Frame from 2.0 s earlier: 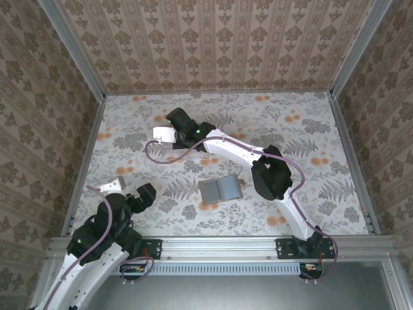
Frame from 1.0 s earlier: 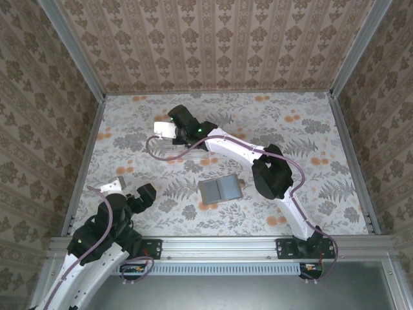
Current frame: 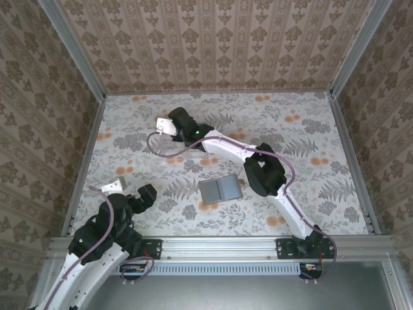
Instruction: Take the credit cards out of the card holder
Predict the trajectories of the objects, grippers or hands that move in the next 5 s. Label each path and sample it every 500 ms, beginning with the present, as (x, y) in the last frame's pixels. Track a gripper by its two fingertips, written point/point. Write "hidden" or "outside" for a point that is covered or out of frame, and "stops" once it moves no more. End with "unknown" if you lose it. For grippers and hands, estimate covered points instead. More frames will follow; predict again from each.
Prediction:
robot's left gripper: (131, 195)/(151, 186) (136, 194)/(155, 185) (158, 189)/(172, 183) (183, 191)/(193, 188) (198, 189)/(204, 187) (202, 190)/(206, 189) (203, 191)/(206, 190) (207, 189)/(213, 187) (205, 187)/(212, 186) (199, 188)/(206, 187) (200, 190)/(207, 188)
robot's right gripper: (176, 128)/(178, 119) (184, 127)/(189, 117) (209, 139)/(219, 133) (233, 180)/(242, 178) (235, 188)/(240, 187) (232, 188)/(237, 187) stops

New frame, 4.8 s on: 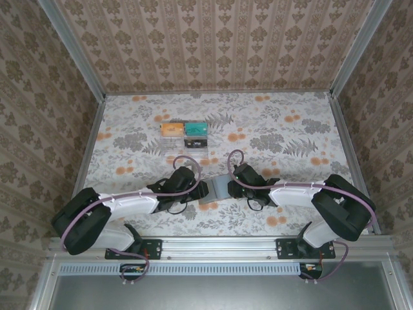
robot's left gripper: (199, 190)/(206, 189) (200, 191)/(207, 189) (199, 191)/(206, 189) (201, 191)/(208, 189) (203, 189)/(215, 186) (201, 189)/(218, 185) (196, 187)/(204, 185) (199, 191)/(199, 191) stops
robot's right gripper: (230, 187)/(235, 187) (230, 187)/(235, 187) (229, 187)/(235, 187) (229, 187)/(234, 187) (229, 187)/(234, 187) (227, 187)/(235, 187) (226, 180)/(232, 179) (217, 188)/(220, 188) (215, 190)/(218, 190) (215, 189)/(216, 189) (221, 186)/(221, 186)

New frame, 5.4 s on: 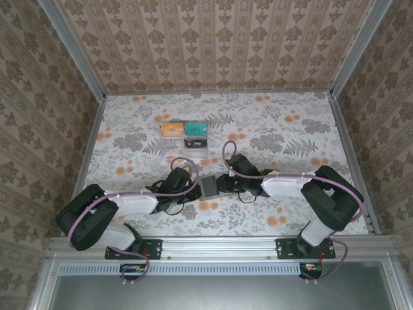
black credit card: (210, 186) (208, 186) (210, 186) (210, 186) (210, 186) (210, 186) (217, 184) (224, 182) (222, 170) (207, 161) hidden
robot's left gripper: (200, 191)/(200, 191) (200, 191)/(200, 191) (199, 191)/(200, 191) (199, 192)/(199, 192) (201, 186)/(201, 186) (203, 189)/(203, 189) (204, 190)/(204, 190) (202, 191)/(202, 191) (191, 182)/(200, 181) (161, 185)/(178, 181) (158, 190)/(175, 184)
robot's right gripper: (217, 185)/(221, 185) (214, 185)/(217, 185) (216, 184)/(216, 184) (223, 182)/(223, 182) (216, 183)/(219, 183) (216, 184)/(220, 184) (217, 184)/(217, 184) (229, 181)/(229, 181) (233, 173)/(234, 173) (206, 151)/(206, 151) (195, 147)/(195, 147)

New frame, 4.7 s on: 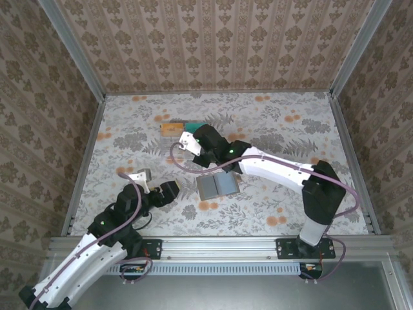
black credit card: (201, 160) hidden hidden hidden hidden hidden (196, 143) stops
robot's left gripper: (159, 188)/(176, 183) (157, 191)/(174, 185) (155, 191)/(172, 186) (155, 193)/(172, 187) (155, 193)/(172, 187) (155, 194)/(172, 188) (163, 193)/(180, 187) (185, 191)/(193, 188) (200, 185)/(204, 184) (200, 189)/(205, 187) (203, 187)/(208, 186)
robot's right gripper: (196, 148)/(196, 148) (194, 144)/(194, 144) (197, 142)/(197, 142) (195, 143)/(195, 143) (198, 142)/(198, 137) (199, 135)/(201, 129) (209, 138)/(214, 132) (229, 175)/(235, 172) (232, 179)/(237, 178) stops

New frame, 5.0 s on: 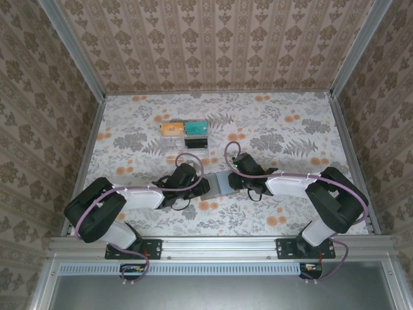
robot's left gripper: (203, 187)/(208, 186) (204, 186)/(218, 181) (205, 185)/(222, 181) (204, 184)/(221, 181) (205, 184)/(207, 183) (204, 187)/(204, 187) stops
robot's right gripper: (231, 180)/(236, 179) (231, 179)/(235, 179) (231, 179)/(235, 179) (234, 175)/(241, 174) (222, 178)/(226, 178) (217, 181)/(221, 181) (217, 182)/(219, 182) (220, 180)/(220, 180) (218, 181)/(221, 181) (219, 181)/(220, 181) (221, 180)/(223, 180)

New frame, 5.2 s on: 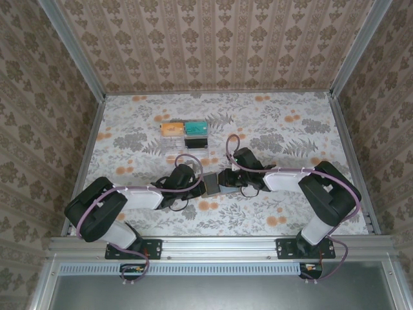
black credit card: (212, 183) (215, 183) (217, 182) (218, 182) (216, 183) (216, 183) (216, 183) (217, 183) (220, 181) (230, 175) (234, 170)
robot's left gripper: (204, 187)/(204, 187) (204, 187)/(204, 187) (203, 188)/(203, 188) (202, 188)/(202, 188) (207, 183)/(207, 183) (207, 186)/(207, 186) (207, 186)/(207, 186) (207, 186)/(207, 186) (207, 186)/(207, 186) (207, 186)/(207, 186) (191, 174)/(204, 171)
robot's right gripper: (218, 180)/(222, 180) (215, 182)/(218, 182) (218, 180)/(218, 180) (226, 179)/(226, 179) (220, 181)/(221, 181) (221, 181)/(221, 181) (224, 180)/(224, 180) (221, 180)/(223, 180) (223, 179)/(223, 179) (236, 173)/(236, 173) (233, 166)/(234, 166)

